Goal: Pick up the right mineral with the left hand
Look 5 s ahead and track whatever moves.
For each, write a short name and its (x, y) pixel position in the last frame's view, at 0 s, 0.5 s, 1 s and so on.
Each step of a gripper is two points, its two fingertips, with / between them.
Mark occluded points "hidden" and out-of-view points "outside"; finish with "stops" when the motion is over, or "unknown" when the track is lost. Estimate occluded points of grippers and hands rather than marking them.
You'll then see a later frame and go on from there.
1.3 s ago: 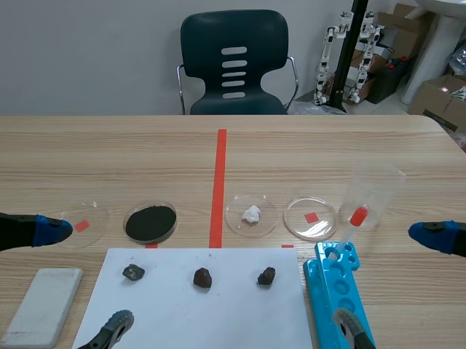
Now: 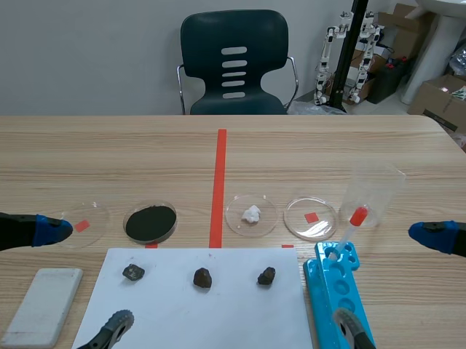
left gripper: (72, 229)/(130, 314) (112, 222)/(171, 288) (153, 214)/(211, 263) (187, 220)/(249, 254) (218, 232)/(282, 255) (233, 250)/(293, 268) (240, 259)/(299, 274) (248, 266)/(295, 276) (256, 271)/(282, 278) (258, 270)/(274, 277) (229, 251)/(245, 259)

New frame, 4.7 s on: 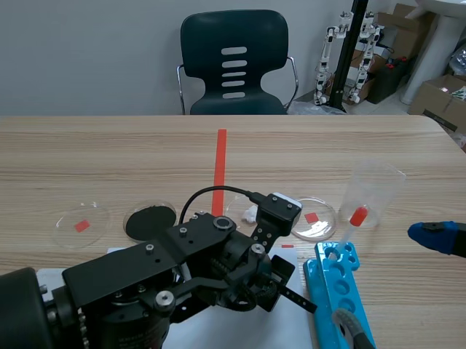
dark brown rough mineral: hidden hidden (149, 204) (137, 203) (116, 201) (133, 218) (138, 222) stops
left gripper: (257, 269)/(272, 276) (210, 239)/(226, 248) (164, 209)/(180, 220) (135, 193)/(153, 209) (119, 188)/(138, 209) (137, 200)/(156, 227) (142, 205)/(160, 232) stops

